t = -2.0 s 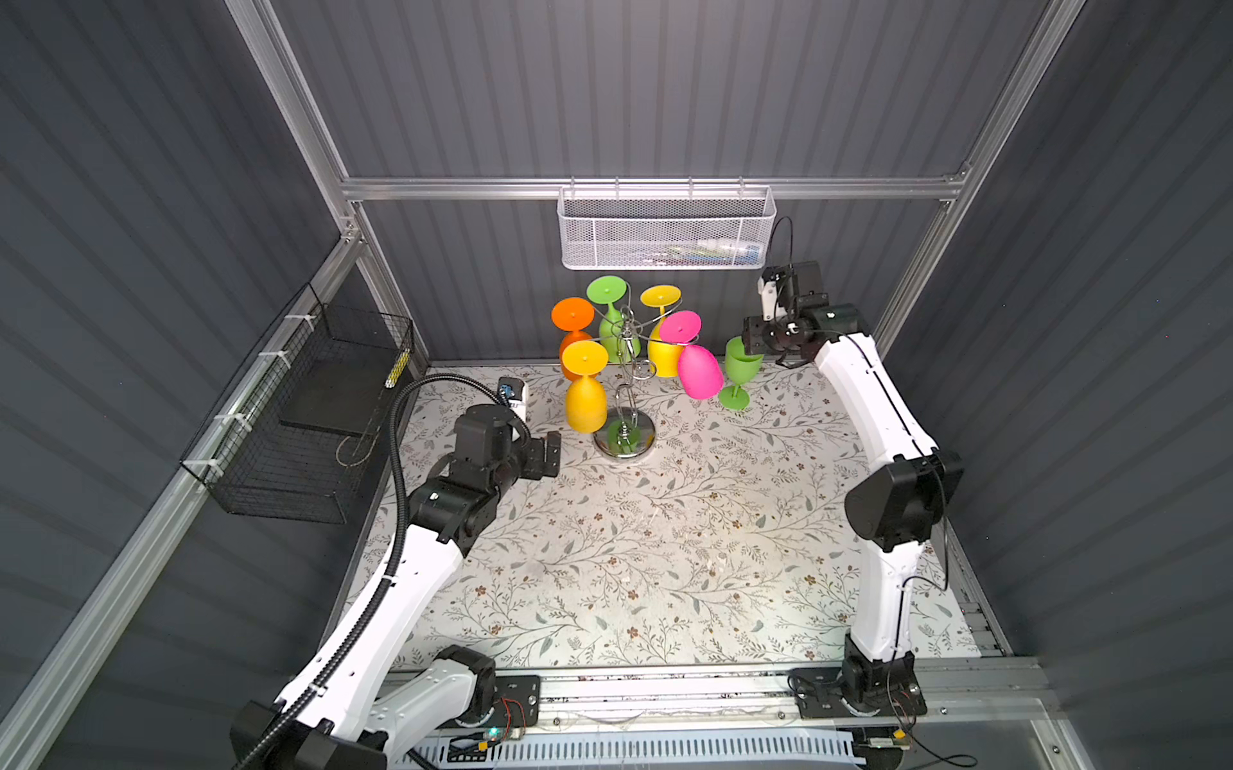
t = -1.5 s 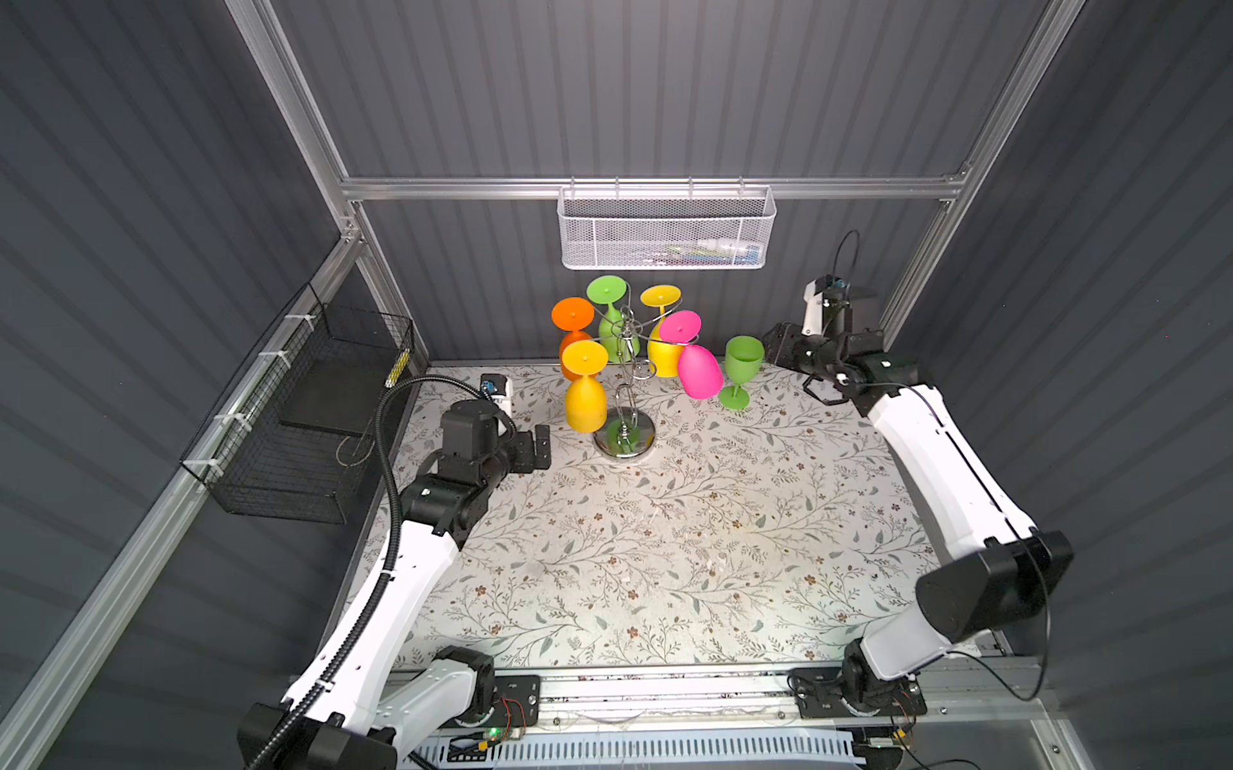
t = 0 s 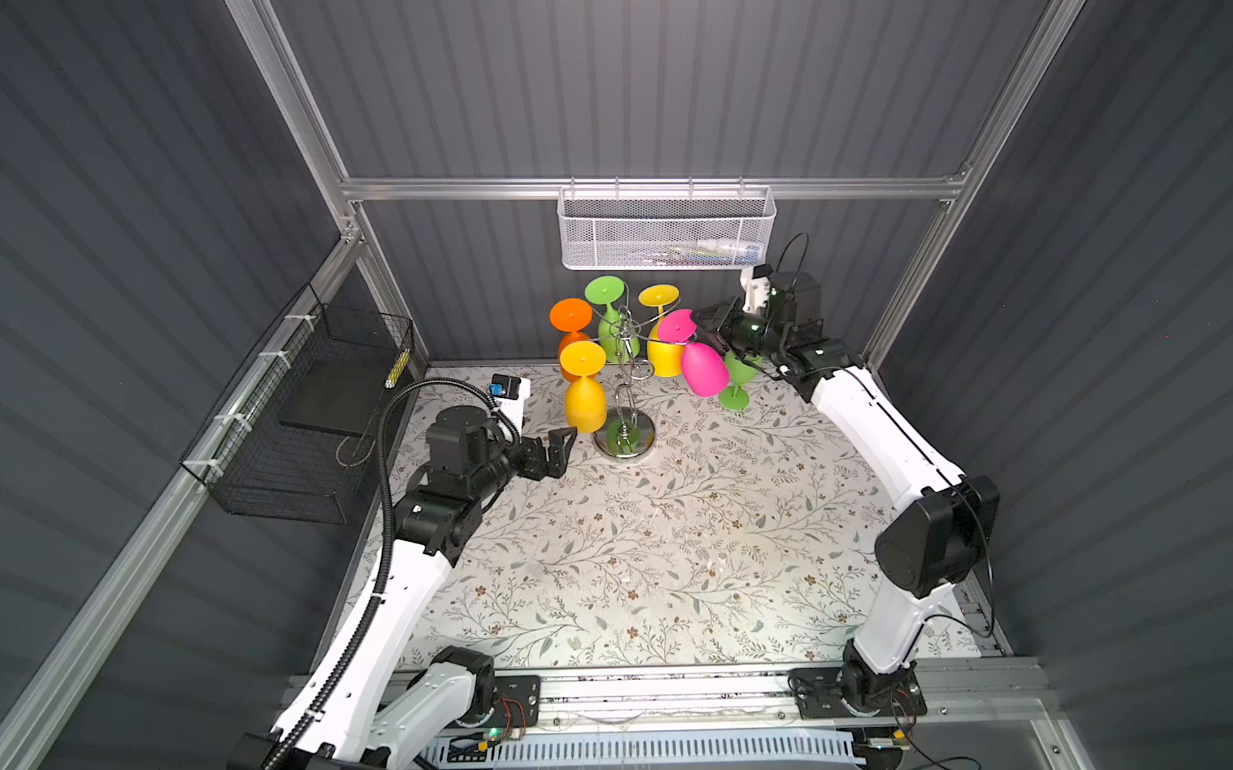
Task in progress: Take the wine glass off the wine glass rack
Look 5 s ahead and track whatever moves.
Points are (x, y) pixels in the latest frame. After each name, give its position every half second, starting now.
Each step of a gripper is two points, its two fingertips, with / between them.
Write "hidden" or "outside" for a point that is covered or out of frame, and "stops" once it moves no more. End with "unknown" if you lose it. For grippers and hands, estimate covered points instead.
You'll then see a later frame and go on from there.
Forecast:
pink wine glass: (697, 358) (692, 354) (692, 343) (693, 344) (694, 347) (677, 350) (676, 346) (684, 340) (709, 332) (740, 357) (723, 441)
robot's right gripper: (691, 314)/(693, 317) (694, 315)/(695, 315) (706, 305)/(706, 305) (710, 310)/(710, 310) (710, 311)/(710, 311) (690, 315)/(690, 315) (679, 309)/(680, 309) (694, 302)/(694, 302) (724, 297)/(724, 297) (757, 321)/(757, 321) (734, 421)/(734, 421)

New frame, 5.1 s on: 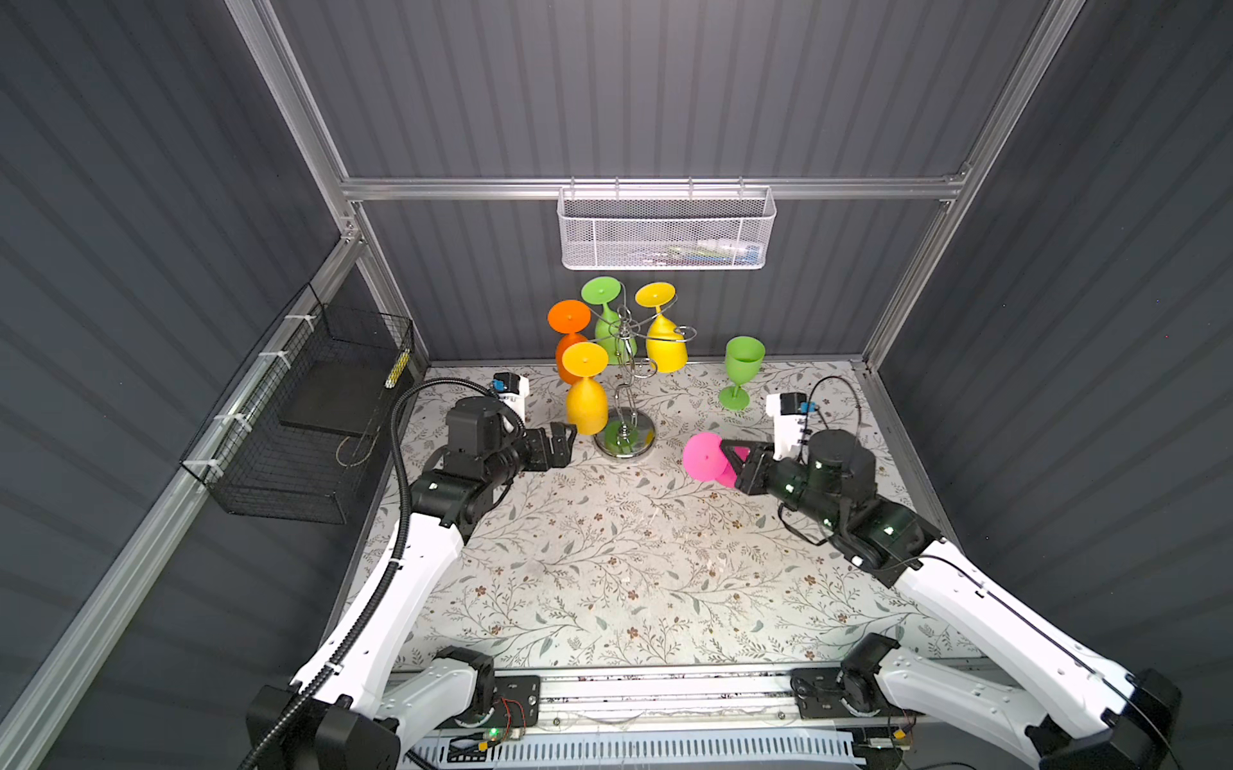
pink wine glass: (717, 460) (684, 477) (651, 495) (632, 498) (618, 501) (616, 499) (616, 499) (618, 497) (622, 497) (624, 501) (616, 506)
robot's left gripper: (527, 430)/(575, 429) (522, 478)/(559, 452) (533, 527)/(556, 492) (552, 548)/(571, 516) (560, 552)/(576, 523) (572, 548)/(585, 522) (576, 548)/(586, 529) (580, 548)/(585, 537) (584, 543)/(585, 541) (581, 542)/(582, 540) (571, 543)/(572, 542)
robot's right gripper: (722, 442)/(723, 442) (672, 484)/(672, 484) (628, 515)/(628, 515) (602, 540)/(602, 540) (587, 549)/(587, 549) (585, 549)/(585, 549) (582, 548)/(582, 547) (583, 546)/(583, 546) (583, 548)/(583, 548) (586, 552)/(596, 537) (624, 521)/(646, 496)

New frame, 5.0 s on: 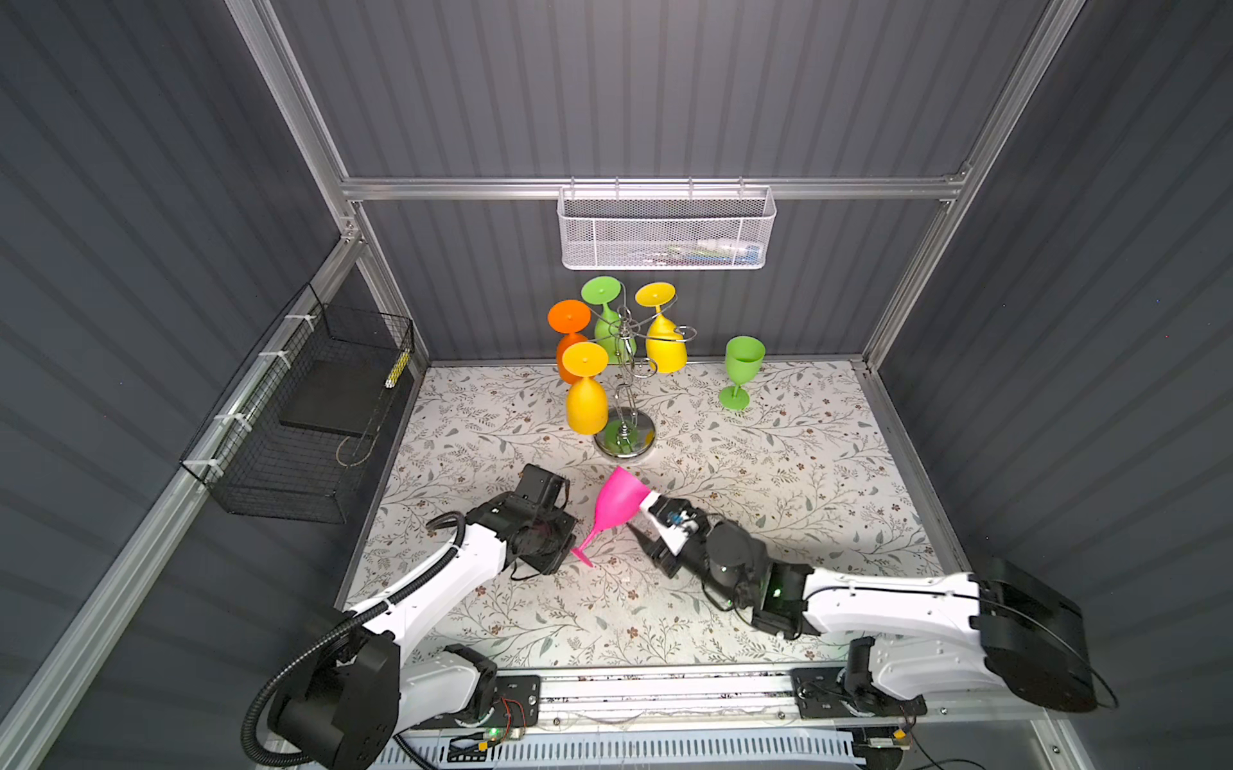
pink wine glass: (616, 506) (622, 501) (638, 485) (642, 481) (643, 483) (678, 473) (756, 433) (795, 395) (799, 377) (794, 381) (786, 381)
robot's left gripper: (571, 543)/(572, 542) (576, 526)/(577, 525) (596, 500)/(597, 499) (606, 491)/(607, 490) (605, 494)/(606, 493) (588, 509)/(612, 481) (576, 513)/(606, 488) (580, 491)/(614, 472) stops
robot's right gripper: (624, 521)/(646, 496) (668, 463)/(688, 449) (658, 475)/(674, 466) (642, 481)/(657, 472) (641, 484)/(643, 483) (661, 482)/(661, 482) (755, 422)/(755, 422) (796, 370)/(796, 370) (791, 357)/(791, 357) (786, 362)/(786, 362) (780, 360)/(785, 361)

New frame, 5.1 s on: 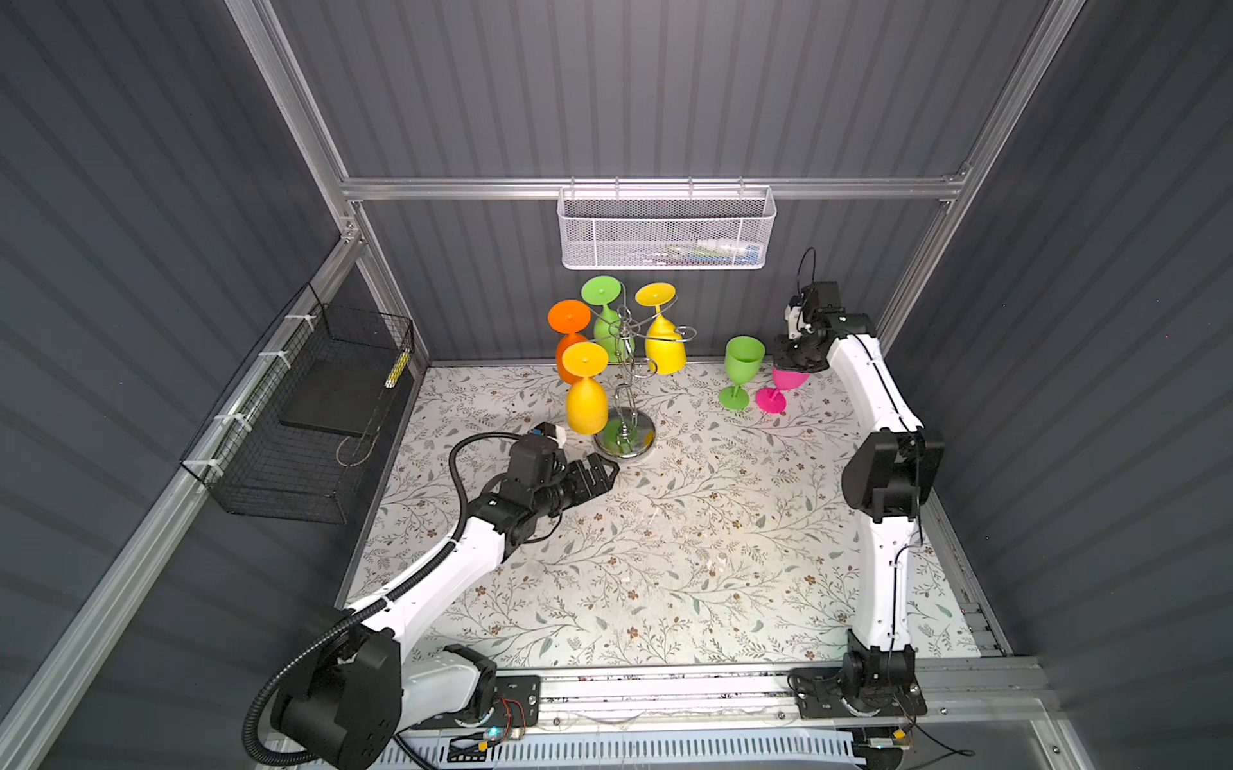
robot's left gripper: (582, 485)/(618, 468) (581, 485)/(617, 467) (565, 479)/(603, 458) (555, 465)/(594, 439) (559, 447)/(585, 417) (551, 397)/(562, 369) (564, 373)/(571, 353) (571, 363)/(574, 355) stops
robot's right gripper: (779, 359)/(785, 360) (771, 354)/(787, 354) (778, 351)/(808, 351) (758, 388)/(793, 386) (733, 414)/(761, 408) (722, 415)/(749, 402) (718, 418)/(744, 404) stops

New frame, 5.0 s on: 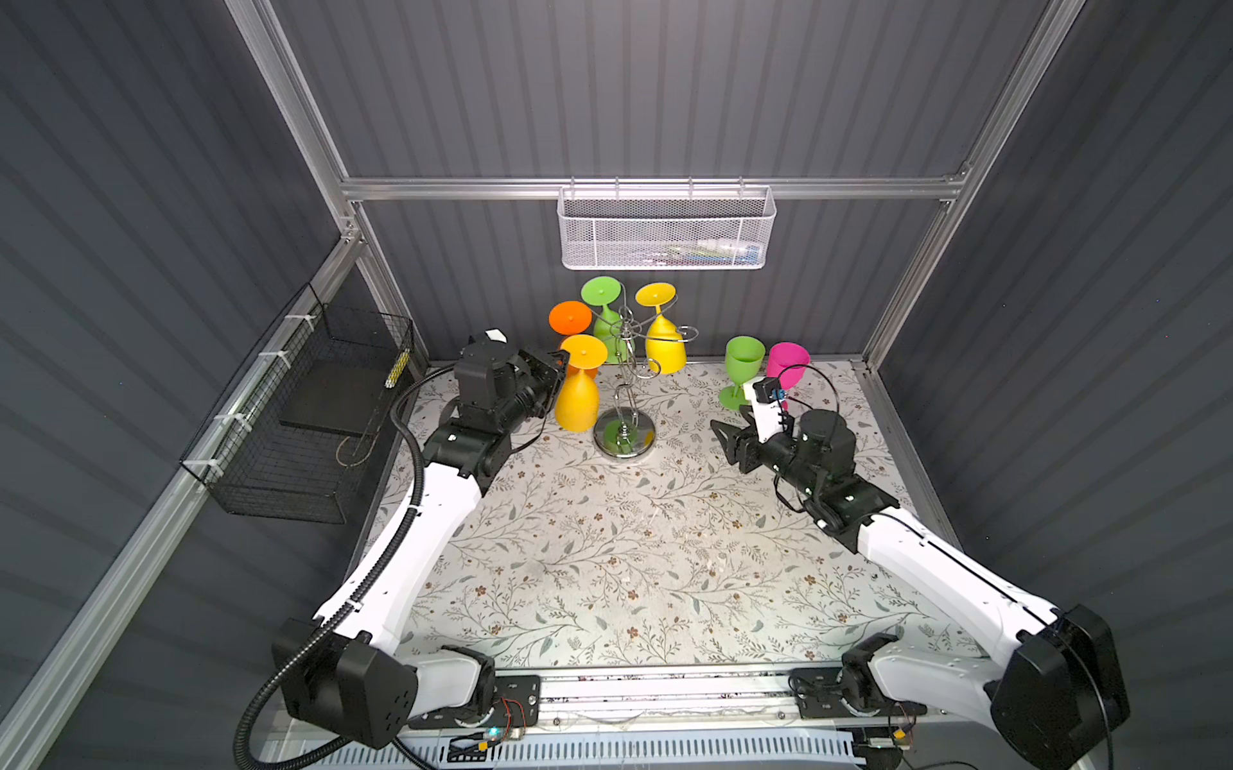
amber yellow wine glass: (578, 385) (574, 383) (576, 373) (586, 372) (599, 370) (608, 385) (611, 421) (635, 467) (671, 498) (684, 496) (701, 486)
robot's left gripper: (568, 354)/(568, 353) (559, 355)/(559, 354) (563, 342)/(563, 341) (578, 340)/(579, 339) (591, 338)/(591, 337) (599, 352)/(599, 352) (600, 391)/(600, 390) (639, 462)/(640, 462) (699, 532)/(700, 533) (726, 545)/(727, 546) (750, 539)/(751, 540)
robot's right gripper: (711, 422)/(737, 407) (711, 422)/(737, 407) (711, 422)/(737, 407) (711, 422)/(737, 407) (711, 422)/(737, 407) (709, 423)/(735, 408) (712, 420)/(741, 407) (740, 417)/(772, 417) (763, 461)/(789, 483) (770, 502)/(789, 527) (762, 515)/(779, 539)

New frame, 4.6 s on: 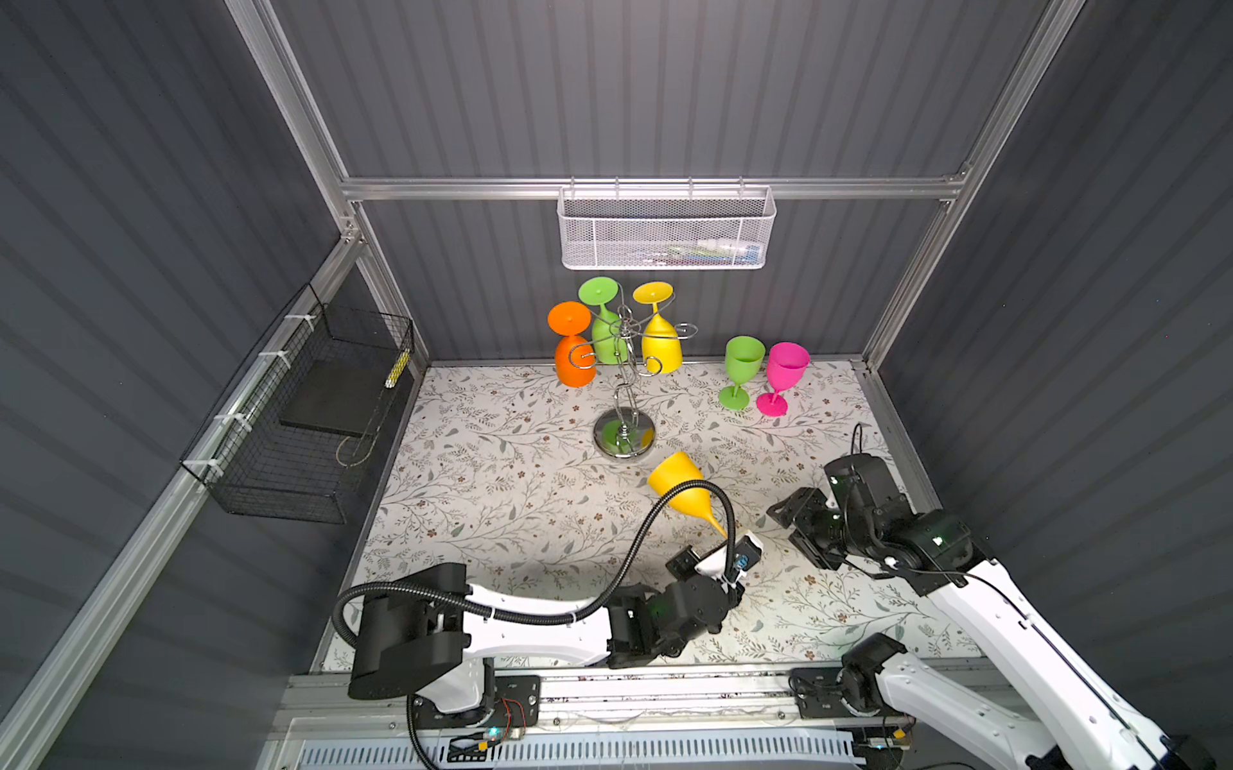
amber yellow wine glass: (686, 493) (707, 483) (717, 486) (719, 486) (718, 484) (716, 479) (714, 475) (713, 479) (686, 488) (655, 499) (632, 506)
robot's left gripper: (731, 542)/(732, 543) (753, 538)/(754, 539) (761, 541)/(762, 542) (766, 545)/(766, 546) (714, 513)/(751, 541) (665, 492)/(708, 508) (681, 487)/(720, 498) (681, 491)/(716, 498) (695, 496)/(706, 498) (695, 503)/(696, 503) (618, 516)/(619, 516)
robot's right gripper: (768, 510)/(787, 534) (762, 518)/(778, 541) (768, 526)/(775, 539) (770, 531)/(770, 531) (772, 521)/(773, 521) (765, 500)/(766, 500) (753, 486)/(753, 486) (749, 482)/(750, 482) (742, 483)/(742, 483) (727, 488)/(728, 488) (716, 483)/(743, 469)

